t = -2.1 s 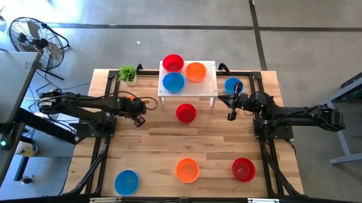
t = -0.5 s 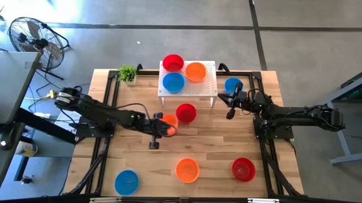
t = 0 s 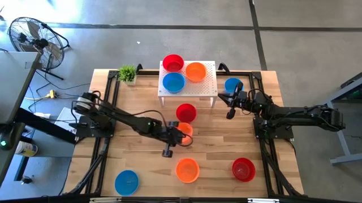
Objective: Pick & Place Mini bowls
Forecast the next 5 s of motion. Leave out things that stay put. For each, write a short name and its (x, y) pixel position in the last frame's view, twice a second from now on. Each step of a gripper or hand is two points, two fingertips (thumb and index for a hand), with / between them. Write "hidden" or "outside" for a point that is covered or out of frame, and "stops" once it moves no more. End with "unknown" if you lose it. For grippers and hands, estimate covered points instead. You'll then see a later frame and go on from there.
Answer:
orange mini bowl: (183, 133) (189, 136) (189, 136) (190, 138) (189, 138) (189, 138) (189, 138) (190, 137) (193, 132) (196, 129) (199, 107)
robot's left gripper: (182, 142)/(182, 142) (188, 145)/(187, 146) (187, 143)/(186, 145) (183, 143)/(183, 143) (171, 129)/(171, 129) (162, 119)/(162, 119) stops
robot's right gripper: (218, 94)/(218, 94) (218, 94)/(218, 94) (218, 94)/(218, 94) (218, 94)/(218, 94) (215, 99)/(215, 98) (210, 120)/(210, 117) (201, 141)/(199, 136) (199, 144)/(197, 141) (199, 145)/(199, 145) (199, 142)/(199, 142) (200, 119)/(200, 119)

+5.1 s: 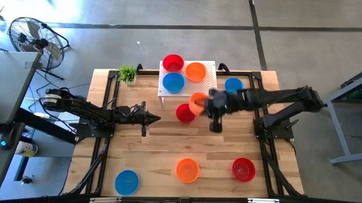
orange mini bowl: (200, 104) (196, 70) stops
robot's left gripper: (161, 118)/(161, 118) (161, 119)/(161, 119) (161, 119)/(161, 119) (161, 119)/(161, 119) (161, 119)/(161, 119) (161, 119)/(161, 119) (161, 119)/(161, 119) (161, 120)/(161, 120) (161, 123)/(161, 123) (160, 126)/(160, 126) (165, 134)/(165, 134)
robot's right gripper: (200, 113)/(200, 113) (195, 80)/(195, 79) (195, 76)/(195, 76) (195, 77)/(195, 77) (195, 78)/(195, 76) (194, 80)/(195, 79) (193, 78)/(193, 78) (196, 78)/(196, 78) (192, 80)/(192, 80) (196, 95)/(196, 95) (213, 108)/(213, 108)

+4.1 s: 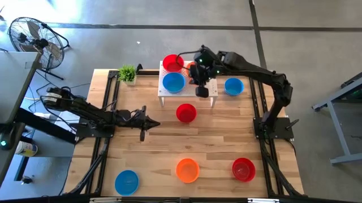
blue mini bowl: (127, 183) (127, 183) (127, 183) (127, 183) (127, 183) (130, 177) (145, 151) (154, 126) stops
robot's left gripper: (160, 124)/(160, 124) (160, 126)/(160, 126) (164, 137)/(164, 137) (149, 147)/(148, 148) (134, 166)/(132, 172) (134, 169)/(134, 172) (147, 136)/(147, 136) (154, 117)/(155, 117) (155, 116)/(155, 116) (155, 118)/(155, 119) (157, 115)/(157, 116)
robot's right gripper: (190, 83)/(190, 83) (201, 99)/(201, 99) (217, 108)/(217, 108) (221, 108)/(221, 108) stops

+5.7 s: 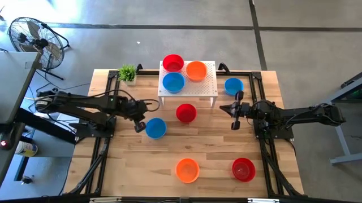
blue mini bowl: (156, 128) (156, 128) (156, 128) (154, 127) (157, 121) (163, 94) (169, 75) (173, 76) (173, 80) (172, 82) (172, 82)
robot's left gripper: (145, 118)/(145, 118) (152, 131)/(152, 133) (155, 134)/(155, 140) (152, 135)/(152, 138) (157, 136)/(157, 136) (165, 104)/(165, 104) (174, 83)/(174, 83) (176, 85)/(176, 85) (174, 85)/(174, 87) (174, 90)/(174, 92) (173, 85)/(173, 88)

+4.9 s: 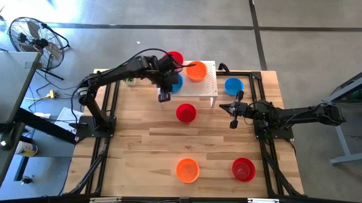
blue mini bowl: (172, 82) (172, 82) (172, 82) (172, 82) (172, 82) (172, 82) (167, 83) (163, 85) (167, 85) (172, 85) (173, 85)
blue mini bowl: (172, 83) (172, 83) (172, 83) (172, 83) (172, 83) (172, 83) (168, 84) (165, 85) (168, 85) (172, 85) (173, 85)
human hand: outside (145, 201)/(147, 197) (149, 193)/(152, 188) (148, 198)/(152, 193) outside outside outside outside outside outside outside
robot's left gripper: (172, 88)/(173, 90) (170, 63)/(170, 63) (172, 64)/(172, 65) (172, 69)/(172, 69) (171, 66)/(171, 66) (169, 72)/(169, 72) (165, 83)/(165, 83) (164, 91)/(164, 91) (166, 82)/(166, 82) (164, 80)/(164, 80) (161, 87)/(161, 87)
robot's right gripper: (219, 105)/(219, 105) (219, 106)/(219, 106) (219, 105)/(219, 105) (219, 106)/(219, 106) (220, 104)/(220, 104) (219, 106)/(219, 106) (217, 109)/(217, 109) (217, 106)/(217, 106) (217, 106)/(217, 106) (215, 110)/(215, 110) (214, 112)/(214, 111)

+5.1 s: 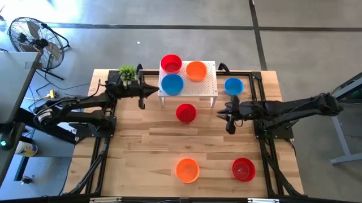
red mini bowl: (243, 170) (243, 170) (243, 170) (235, 168) (222, 157) (209, 146) (199, 138) stops
robot's left gripper: (159, 88)/(159, 88) (159, 91)/(159, 91) (159, 93)/(159, 93) (159, 93)/(159, 93) (159, 94)/(159, 94) (161, 101)/(161, 101) (167, 109)/(167, 109) (176, 121)/(176, 121) (185, 128)/(185, 129) (191, 139)/(189, 143) (192, 140)/(190, 144)
robot's right gripper: (216, 116)/(216, 114) (236, 154)/(236, 149) (237, 162)/(237, 158) (234, 158)/(234, 157) (210, 131)/(210, 130) (203, 131)/(204, 129) (208, 130)/(208, 129) (218, 122)/(218, 122) stops

